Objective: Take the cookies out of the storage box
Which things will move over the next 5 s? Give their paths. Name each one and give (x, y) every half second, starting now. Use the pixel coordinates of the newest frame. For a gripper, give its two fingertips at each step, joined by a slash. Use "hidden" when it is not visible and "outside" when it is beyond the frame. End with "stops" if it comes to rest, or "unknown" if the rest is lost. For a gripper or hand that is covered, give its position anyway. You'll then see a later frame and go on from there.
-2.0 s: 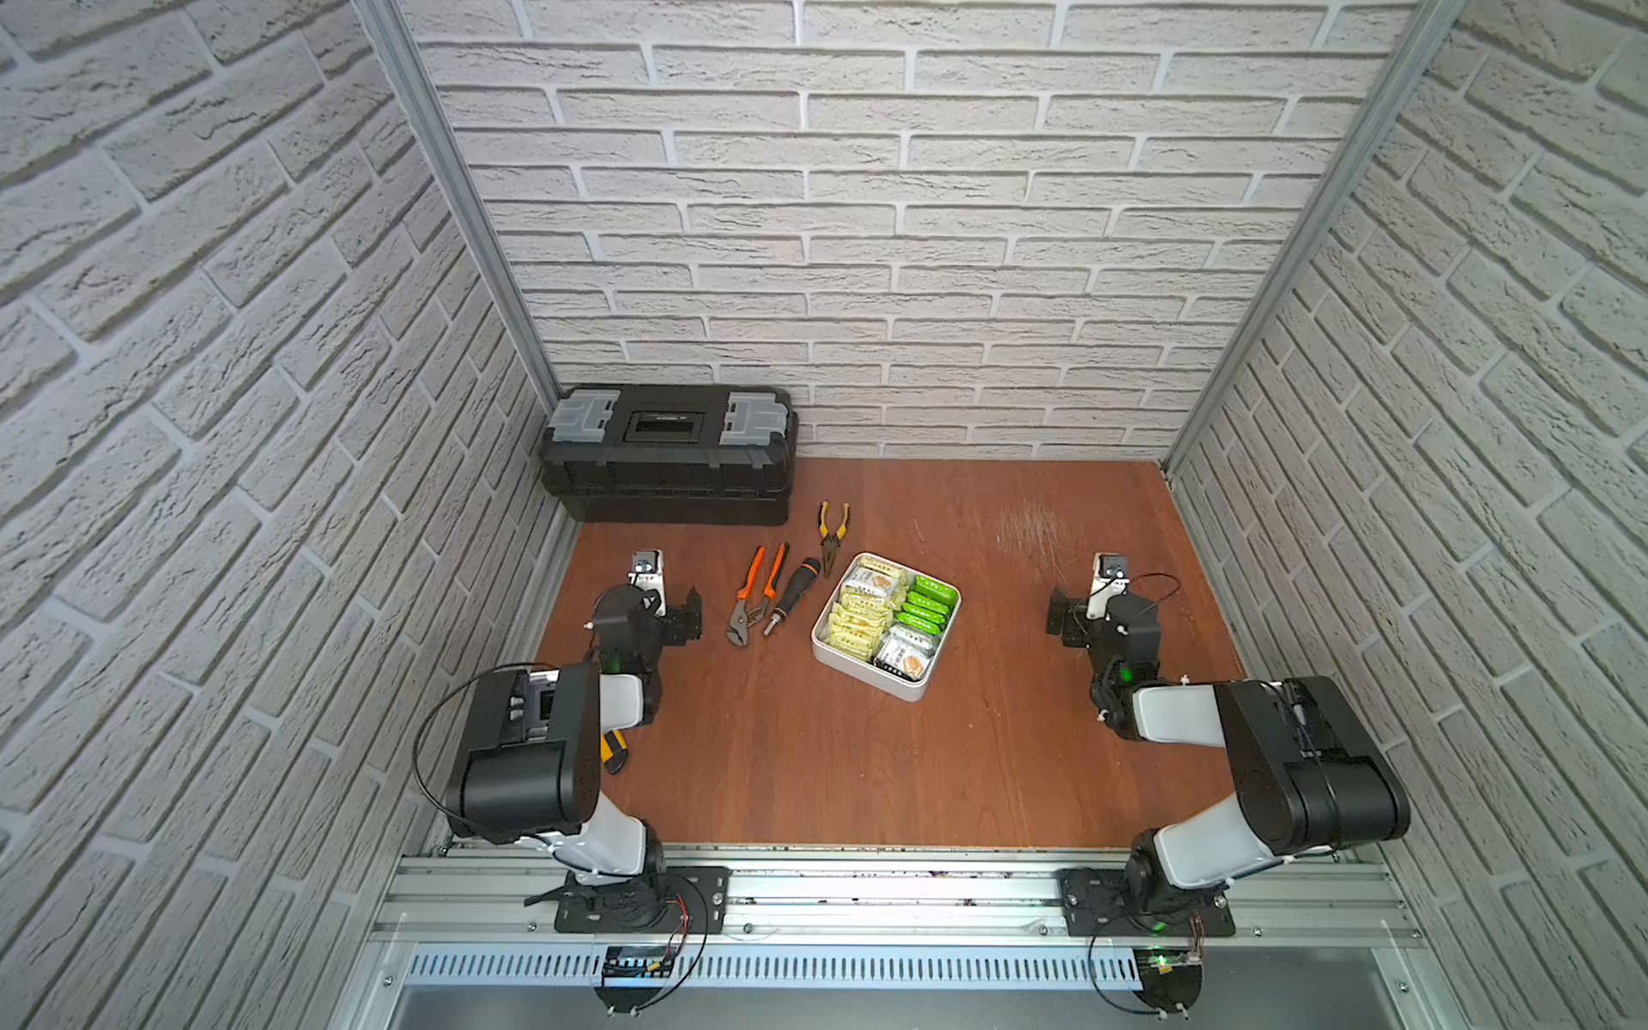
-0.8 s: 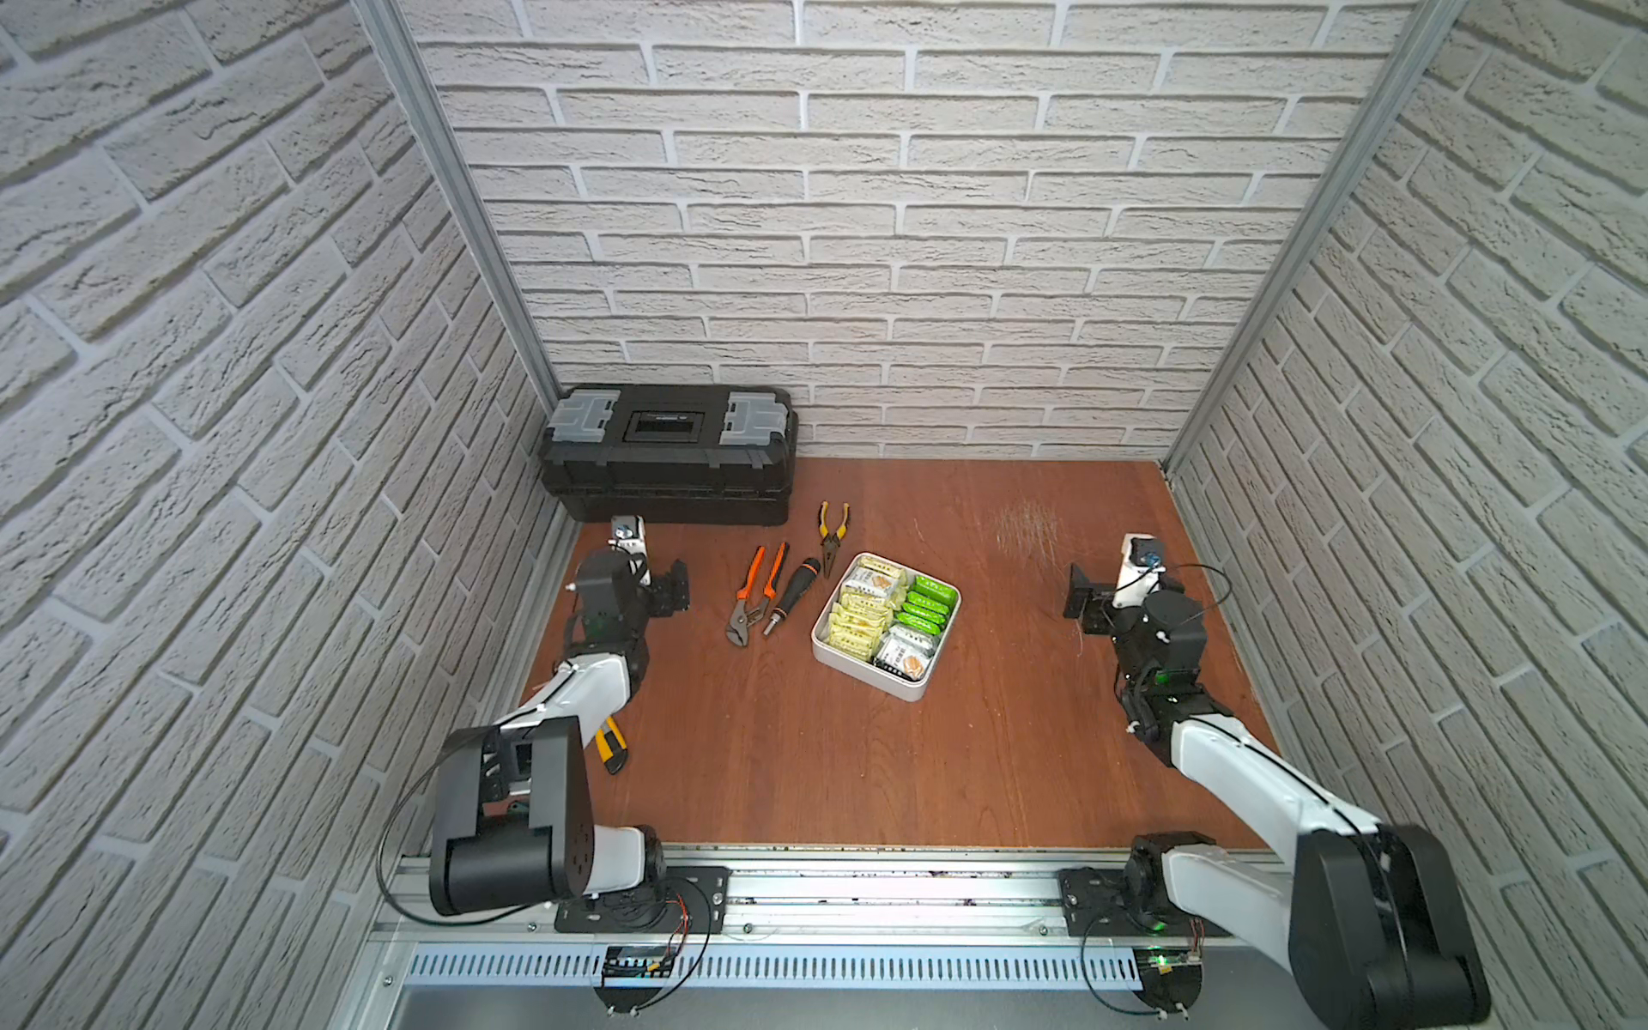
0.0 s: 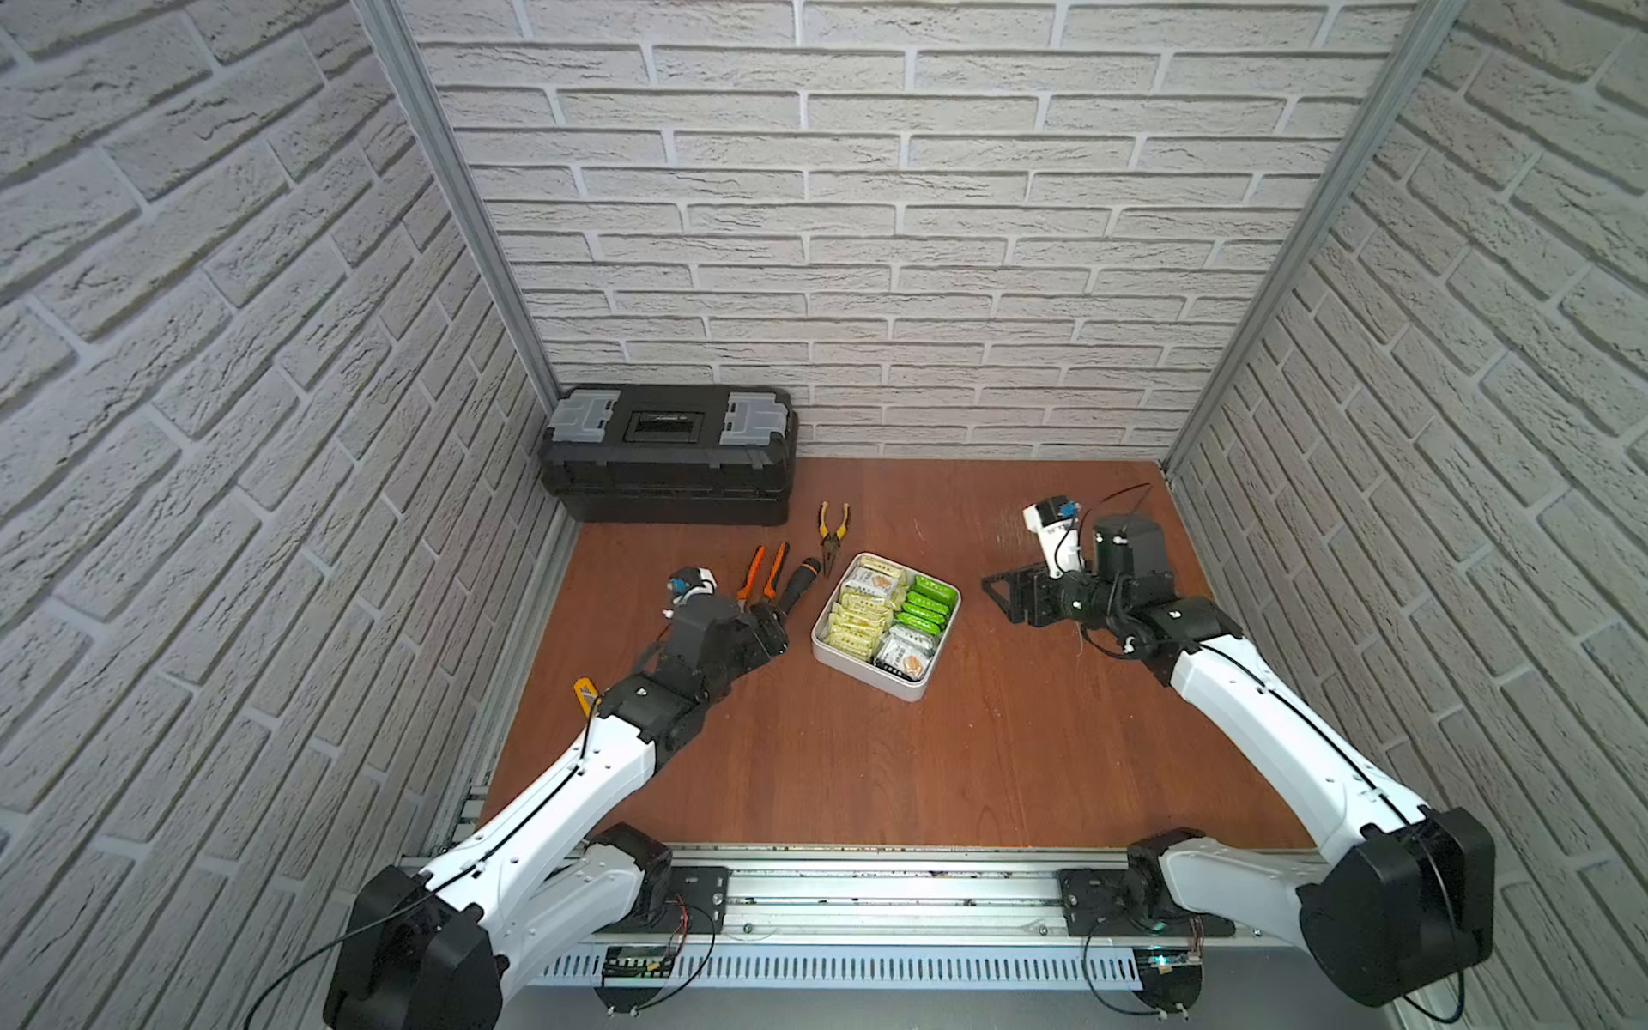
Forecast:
white storage box: (886, 626) (886, 626) (886, 626) (886, 626) (886, 626) (886, 626) (886, 626) (886, 626) (886, 626) (896, 631) (917, 649)
white cookie packet: (873, 582) (873, 582) (873, 582) (873, 582) (873, 582) (873, 582) (871, 577) (878, 550) (930, 579) (950, 577) (979, 605)
white cookie packet: (914, 636) (914, 636) (914, 636) (914, 636) (914, 636) (914, 636) (914, 636) (914, 636) (914, 636) (917, 646) (919, 669)
robot's left gripper: (730, 638)/(777, 612) (790, 679)/(817, 645) (796, 674)/(814, 638) (792, 681)/(808, 645) (791, 684)/(806, 648) (784, 688)/(799, 652) (779, 695)/(794, 659) (785, 687)/(806, 652) (822, 662)/(840, 633) (832, 657)/(837, 648) (844, 636)/(850, 632)
robot's right gripper: (984, 584)/(1019, 574) (894, 579)/(922, 559) (864, 589)/(891, 570) (855, 597)/(881, 576) (858, 597)/(883, 575) (862, 586)/(877, 574) (868, 579)/(874, 574) (879, 562)/(886, 558) (930, 597)/(938, 594) (946, 596)/(954, 595) (969, 617)/(977, 618)

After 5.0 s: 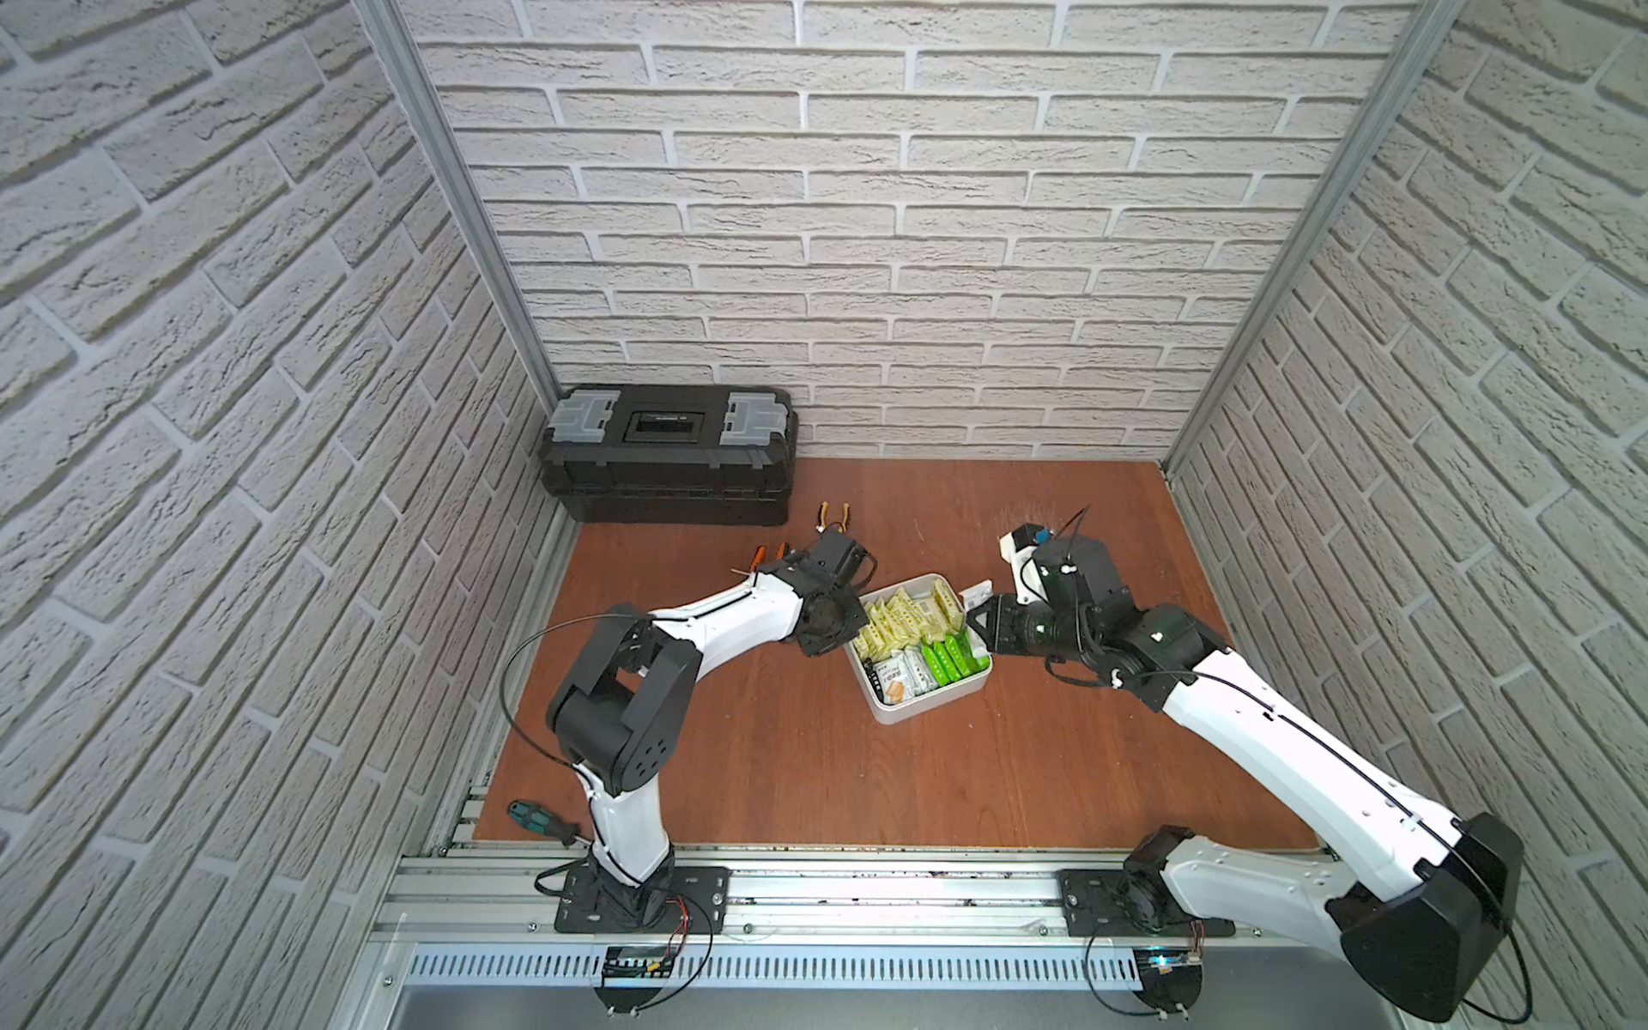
white storage box: (917, 649) (935, 618) stops
white cookie packet: (979, 605) (1002, 711) (972, 732) (958, 736) stops
black cookie packet: (875, 682) (883, 644) (883, 644) (883, 644) (883, 644) (883, 644) (883, 644) (883, 644) (883, 644) (891, 633) (922, 698)
white and orange cookie packet: (891, 680) (901, 646) stops
robot's left gripper: (844, 635)/(850, 632) (867, 597)/(872, 595) (858, 589)/(880, 581) (837, 582)/(860, 570) (806, 604)/(827, 590) (772, 624)/(792, 607) (767, 634)/(787, 616) stops
robot's right gripper: (969, 617)/(977, 618) (990, 708)/(998, 711) (961, 737)/(969, 741) (945, 732)/(966, 740) (965, 697)/(988, 701) (898, 626)/(912, 627) (877, 619)/(889, 620) (878, 621)/(891, 622) (882, 626)/(887, 627) (890, 607)/(895, 607) (921, 669)/(926, 669)

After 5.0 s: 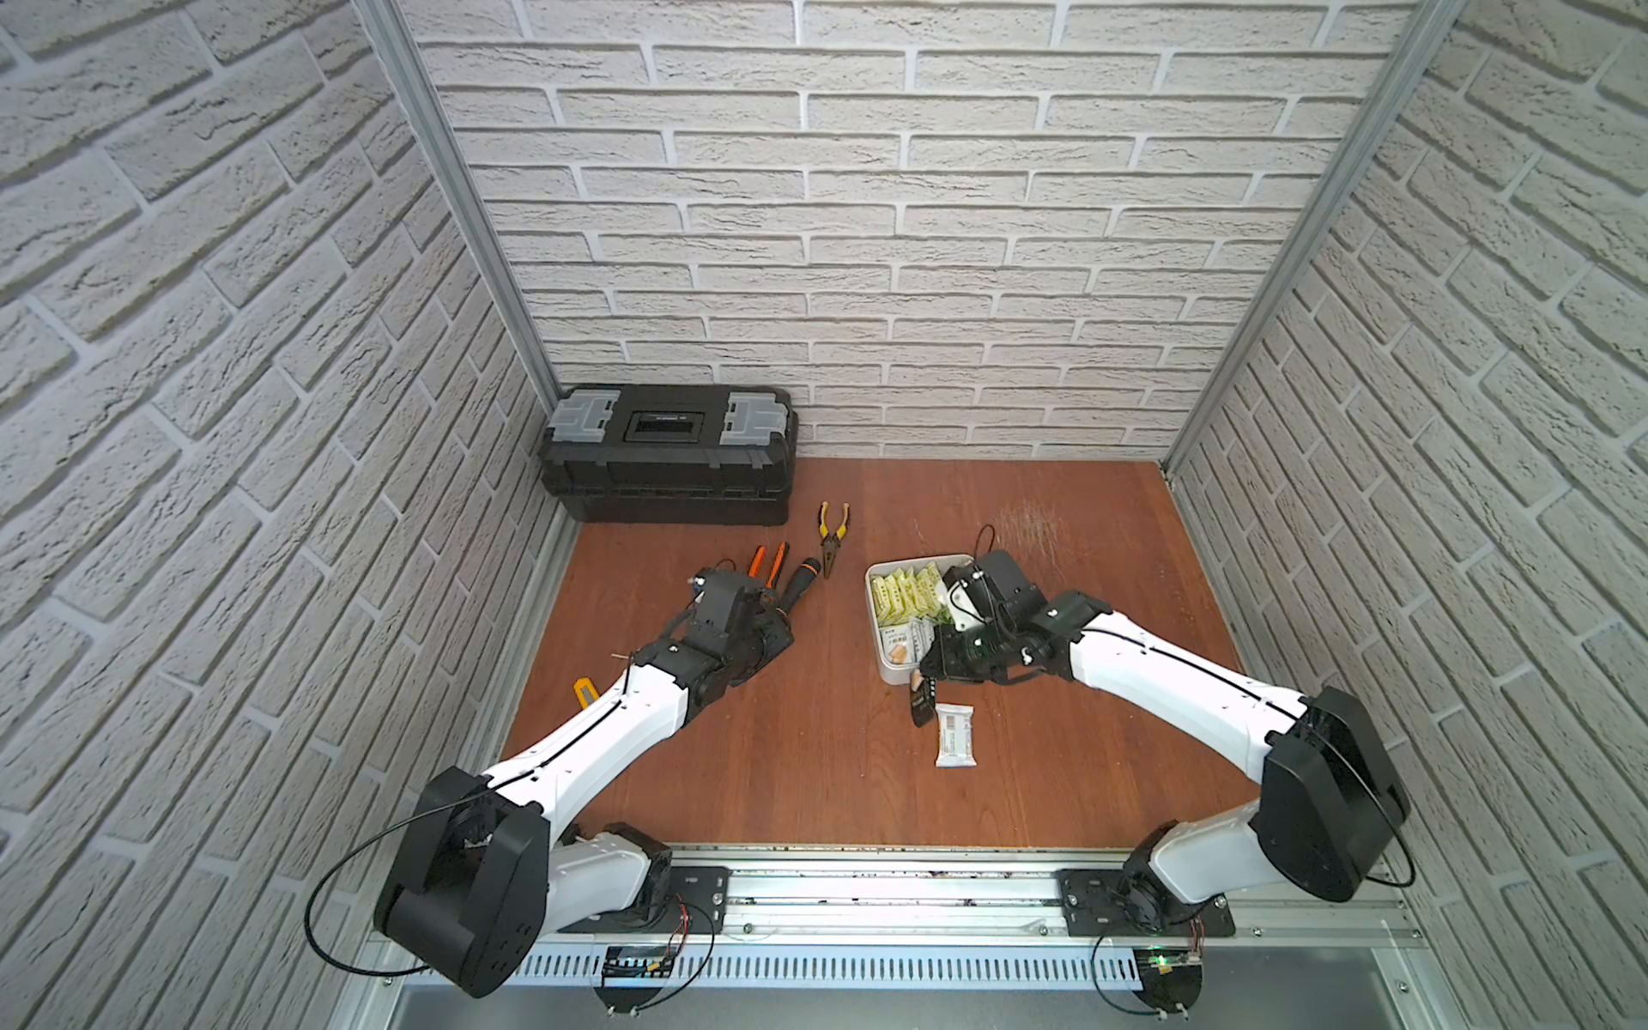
black cookie packet: (922, 698) (904, 729) (919, 734) stops
white and orange cookie packet: (896, 646) (896, 646) (896, 646) (896, 646) (896, 646) (895, 646) (894, 645) (894, 644) (899, 633) (941, 653) (978, 700)
robot's left gripper: (768, 641)/(788, 624) (779, 641)/(800, 626) (790, 646)/(814, 631) (838, 637)/(864, 624) (858, 638)/(880, 626) (865, 631)/(878, 625) (867, 628)/(878, 622) (870, 627)/(879, 623) (854, 630)/(877, 619) (865, 619)/(882, 612) (857, 643)/(875, 638)
robot's right gripper: (921, 669)/(926, 670) (904, 702)/(909, 703) (915, 705)/(935, 705) (917, 648)/(937, 648) (900, 636)/(919, 637) (898, 643)/(916, 645) (893, 643)/(909, 645) (893, 643)/(898, 643) (905, 628)/(908, 629) (999, 654)/(1001, 654) (1024, 736)/(1025, 737)

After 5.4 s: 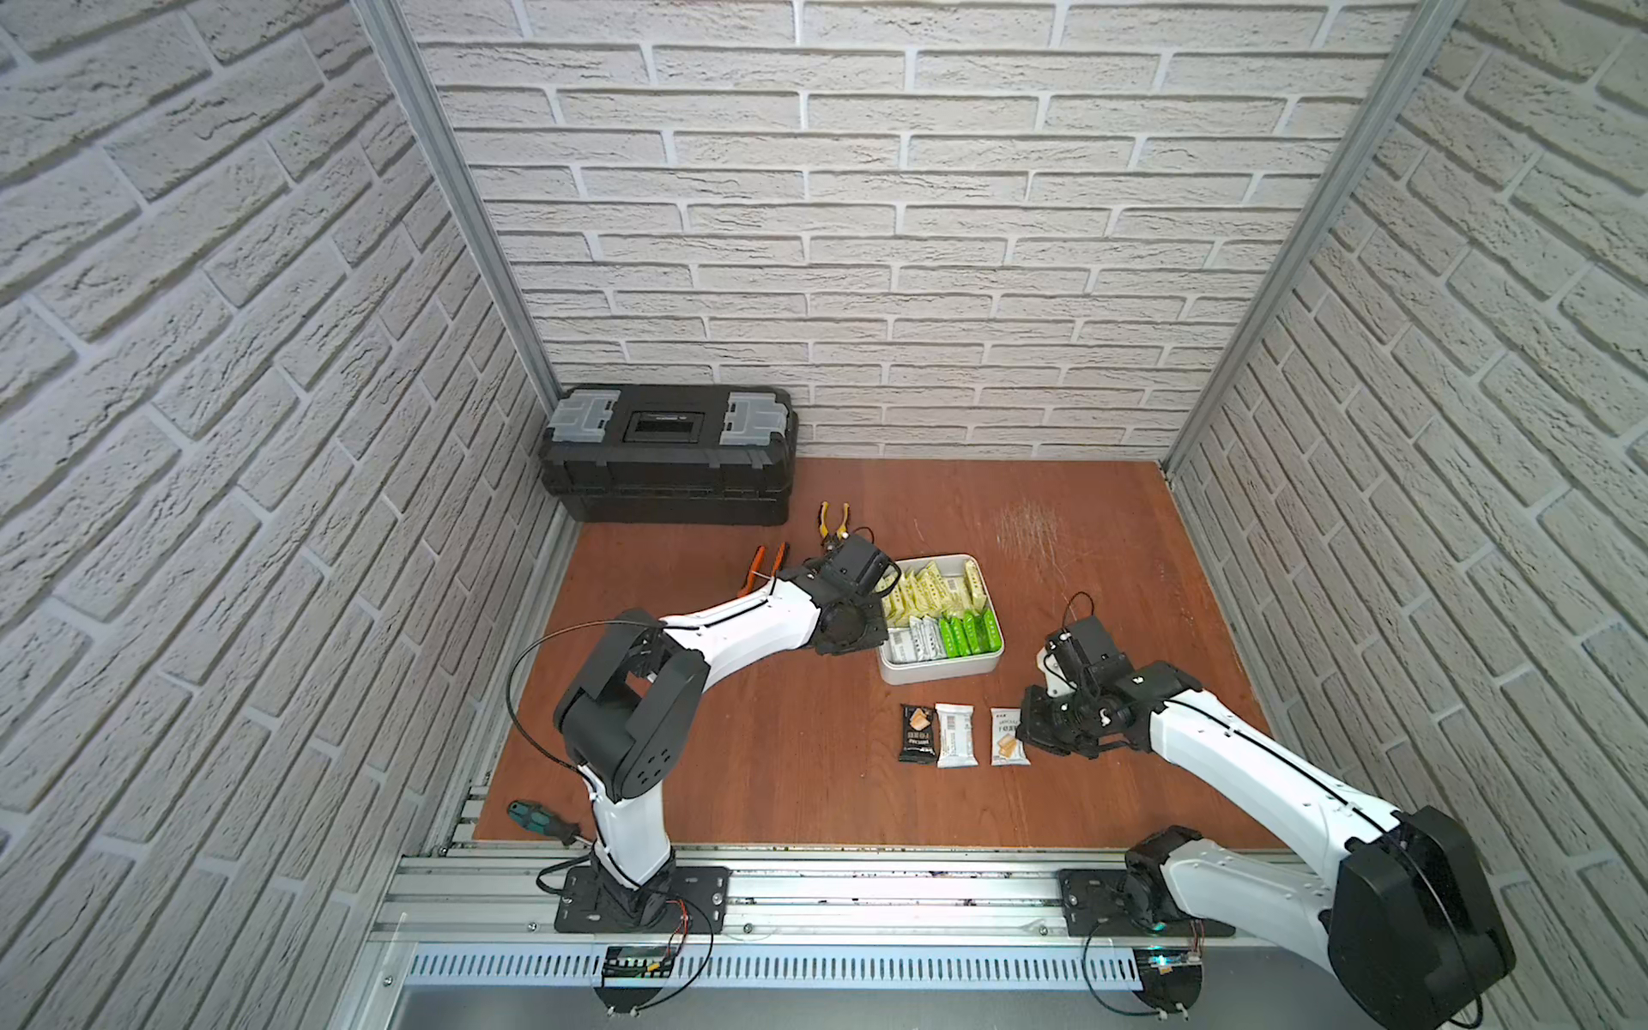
white storage box: (935, 618) (935, 618) (933, 619) (916, 621) (894, 621) stops
white cookie packet: (904, 644) (904, 644) (901, 644) (881, 643) (855, 641) (852, 641) (852, 641) (852, 641) (852, 641) (858, 646) (863, 694)
white cookie packet: (930, 641) (930, 641) (925, 641) (904, 641) (879, 641) stops
robot's left gripper: (859, 639)/(878, 635) (848, 628)/(873, 621) (867, 631)/(887, 627) (856, 631)/(862, 630) (811, 630)/(834, 629) (842, 613)/(874, 612) (852, 631)/(875, 629) (867, 630)/(881, 628) (874, 625)/(881, 624) (867, 603)/(869, 602) (859, 654)/(860, 654)
robot's right gripper: (1017, 736)/(1018, 736) (1002, 734)/(1026, 741) (1024, 710)/(1051, 719) (1024, 713)/(1050, 722) (1017, 710)/(1041, 718) (1013, 700)/(1036, 707) (1009, 696)/(1032, 703) (1009, 696)/(1031, 702) (1010, 695)/(1031, 701) (1004, 686)/(1023, 692) (998, 685)/(1016, 690)

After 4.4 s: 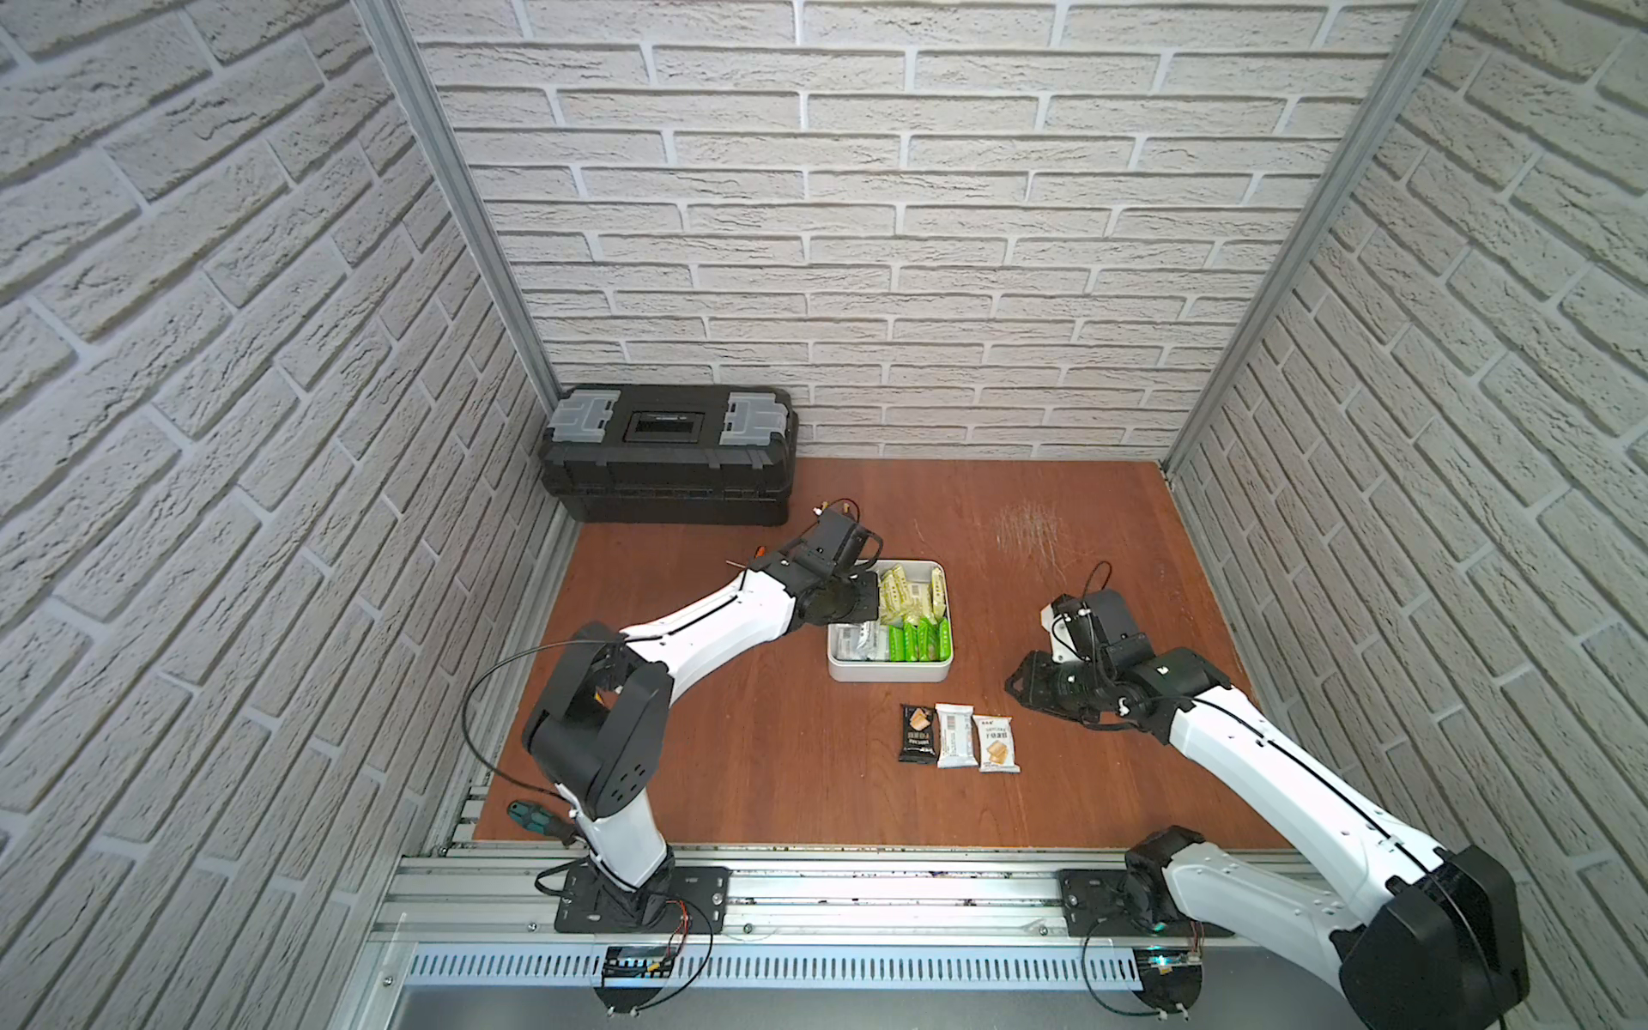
white cookie packet: (857, 636) (862, 684) (873, 724) stops
robot's left gripper: (868, 605)/(871, 605) (861, 644)/(863, 644) (864, 707)/(866, 707) (879, 710)/(881, 710) (851, 682)/(880, 687) (769, 649)/(794, 635) (742, 642)/(767, 623) (758, 642)/(788, 619) (778, 639)/(805, 617) (771, 631)/(799, 611) (757, 628)/(784, 606)
robot's right gripper: (1006, 687)/(1025, 693) (999, 684)/(1017, 690) (996, 693)/(1013, 698) (1004, 699)/(1021, 704) (1007, 683)/(1025, 687) (954, 643)/(972, 646) (872, 627)/(892, 628) (842, 634)/(865, 636) (843, 640)/(861, 642) (844, 635)/(848, 636) (856, 635)/(857, 635)

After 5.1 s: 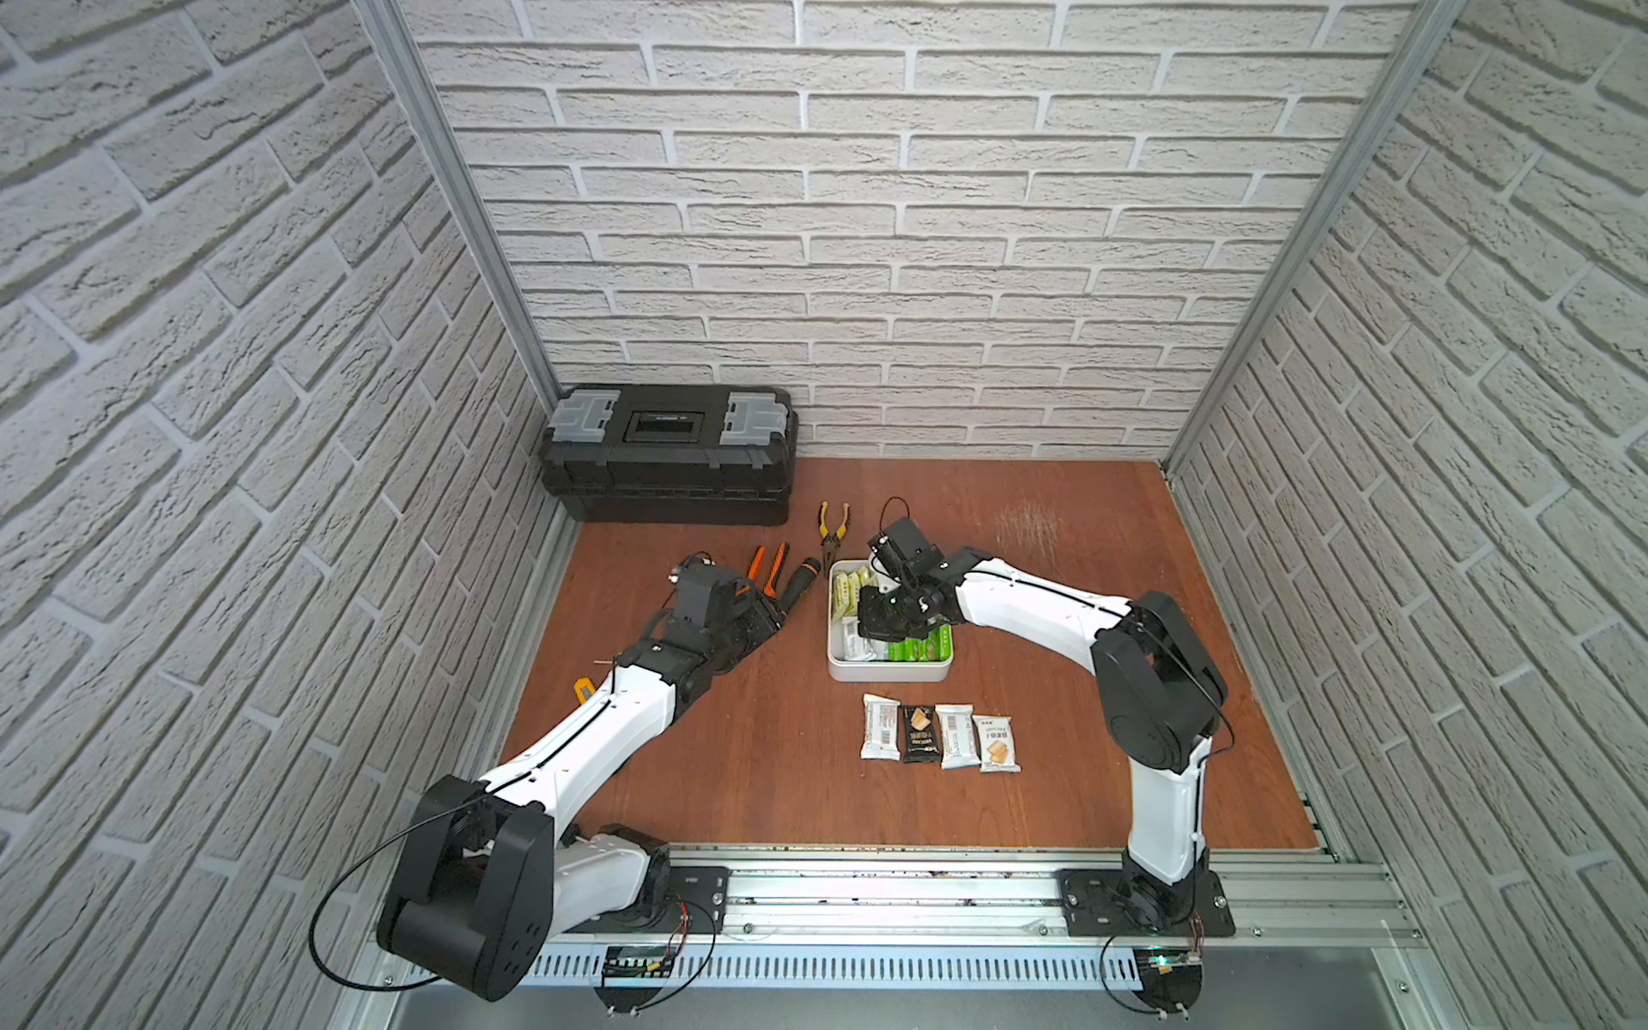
white cookie packet: (857, 636) (868, 633) (850, 708) (847, 723) stops
robot's left gripper: (752, 629)/(779, 606) (741, 633)/(768, 609) (739, 646)/(765, 621) (734, 662)/(761, 639) (737, 658)/(765, 638) (779, 637)/(809, 624) (799, 629)/(824, 618) (859, 611)/(885, 605) (880, 635)/(906, 630) (893, 641)/(908, 637) (898, 638)/(906, 637)
robot's right gripper: (861, 631)/(862, 631) (874, 623)/(875, 623) (859, 696)/(860, 696) (848, 723)/(849, 723) (855, 708)/(872, 710) (882, 647)/(908, 649) (873, 629)/(898, 629) (944, 610)/(968, 613) (983, 635)/(1006, 641) stops

